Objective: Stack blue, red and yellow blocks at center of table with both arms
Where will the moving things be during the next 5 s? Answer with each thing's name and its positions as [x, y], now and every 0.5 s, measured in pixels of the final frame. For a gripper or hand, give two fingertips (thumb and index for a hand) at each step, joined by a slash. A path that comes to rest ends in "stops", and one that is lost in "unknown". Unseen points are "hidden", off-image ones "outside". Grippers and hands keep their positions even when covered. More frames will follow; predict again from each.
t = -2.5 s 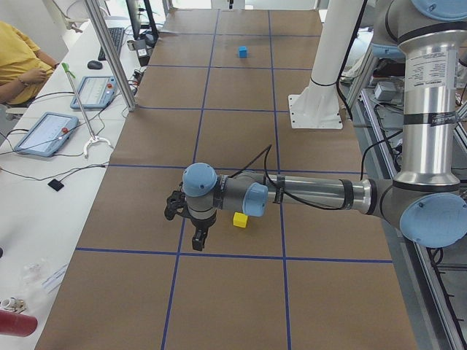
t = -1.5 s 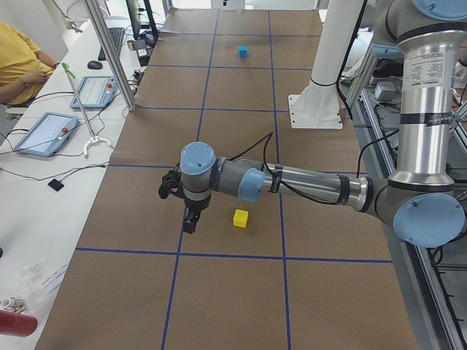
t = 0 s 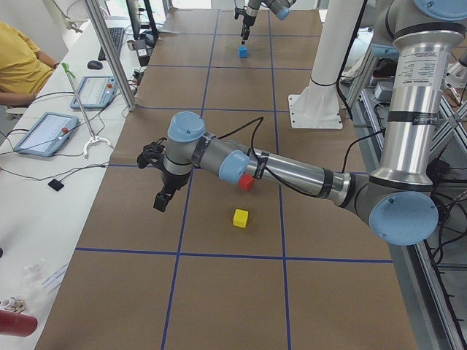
blue block: [242, 52] [242, 52] [242, 53] [231, 67] [221, 82] [215, 94] [221, 100] [226, 106] stops
robot's left gripper: [161, 210]/[176, 190] [161, 210]/[176, 190] [161, 210]/[176, 190] [161, 210]/[176, 191] [162, 211]/[176, 191] [162, 213]/[177, 193] [164, 215]/[178, 195] [163, 208]/[177, 188] [180, 180]/[192, 163] [211, 179]/[222, 163] [229, 183]/[241, 169]
robot's right gripper: [242, 51]/[241, 44] [243, 57]/[241, 50] [242, 58]/[241, 54] [227, 63]/[226, 59] [212, 81]/[213, 76] [219, 105]/[221, 100] [227, 113]/[229, 106] [208, 95]/[211, 86] [191, 43]/[191, 35] [203, 14]/[201, 7] [211, 8]/[208, 2]

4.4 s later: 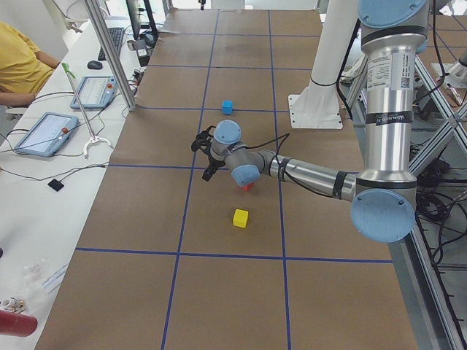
red block: [246, 182] [246, 182] [246, 182] [244, 179] [236, 165] [230, 143] [227, 115] [223, 90] [225, 94] [225, 97] [225, 100]
robot's left gripper: [206, 178]/[217, 162] [226, 182]/[238, 167] [238, 187]/[250, 173] [241, 186]/[250, 176] [235, 173]/[243, 165] [215, 138]/[221, 130] [218, 103]/[220, 96] [224, 93]/[224, 87] [223, 98]/[225, 92] [223, 103]/[225, 97] [223, 103]/[225, 96]
robot's right gripper: [200, 17]/[198, 11] [211, 8]/[207, 2] [211, 8]/[208, 2] [211, 8]/[208, 2] [212, 8]/[209, 2] [218, 11]/[215, 5] stops

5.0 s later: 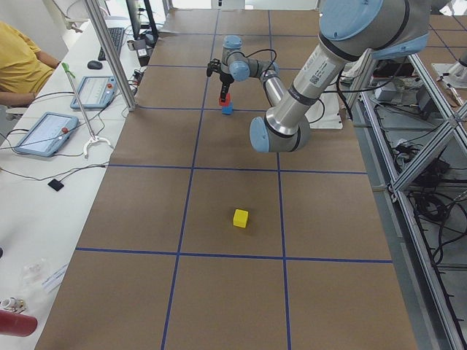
robot's left gripper: [223, 103]/[225, 96] [224, 103]/[226, 97] [224, 103]/[227, 96] [225, 103]/[227, 96] [225, 102]/[228, 96] [225, 103]/[228, 96] [224, 102]/[229, 90] [214, 132]/[223, 119] [218, 197]/[227, 180] [229, 221]/[234, 201] [237, 220]/[240, 200]

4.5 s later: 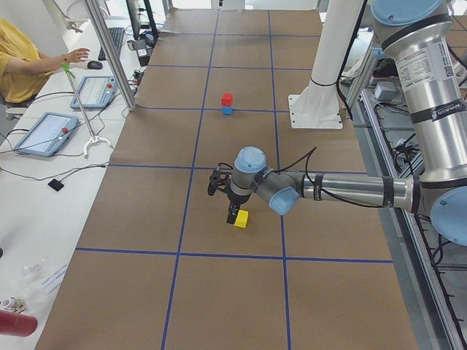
yellow block: [240, 218] [240, 218] [240, 218] [240, 218] [241, 217] [240, 215] [230, 179] [219, 143] [209, 108] [217, 98] [226, 88]
human hand on the left: [82, 53]/[90, 50] [87, 56]/[95, 54] [92, 59]/[100, 59] stops
robot's left gripper: [230, 221]/[235, 201] [237, 220]/[241, 200] [240, 225]/[244, 206] [241, 225]/[247, 209] [240, 227]/[247, 212] [241, 222]/[246, 212] [224, 195]/[229, 185] [205, 149]/[210, 141] [211, 111]/[214, 103] [225, 95]/[227, 89] [226, 94]/[229, 88]

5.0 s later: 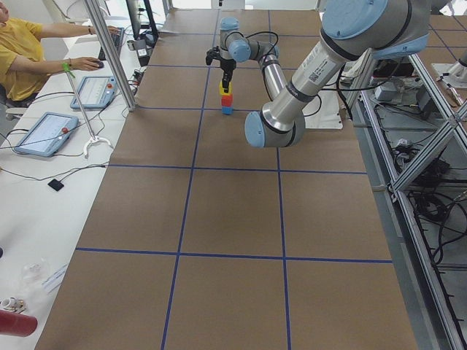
human hand on the left: [94, 61]/[102, 61] [66, 46]/[73, 44] [39, 32]/[43, 27] [11, 17]/[13, 10] [5, 21]/[7, 14] [1, 25]/[1, 19] [0, 26]/[0, 20] [0, 28]/[0, 22] stops
robot's left gripper: [226, 94]/[229, 88] [226, 95]/[229, 89] [226, 96]/[229, 90] [228, 96]/[230, 90] [228, 96]/[230, 91] [228, 97]/[230, 91] [226, 96]/[230, 86] [212, 100]/[218, 89] [180, 147]/[194, 134] [177, 226]/[192, 204] [196, 258]/[204, 231]
robot's right gripper: [219, 12]/[217, 6] [219, 12]/[217, 6] [219, 12]/[217, 6] [218, 12]/[216, 6] [218, 12]/[216, 6] [218, 12]/[216, 6] [218, 12]/[216, 6] [218, 11]/[217, 5] [219, 4]/outside [226, 2]/outside [227, 4]/outside

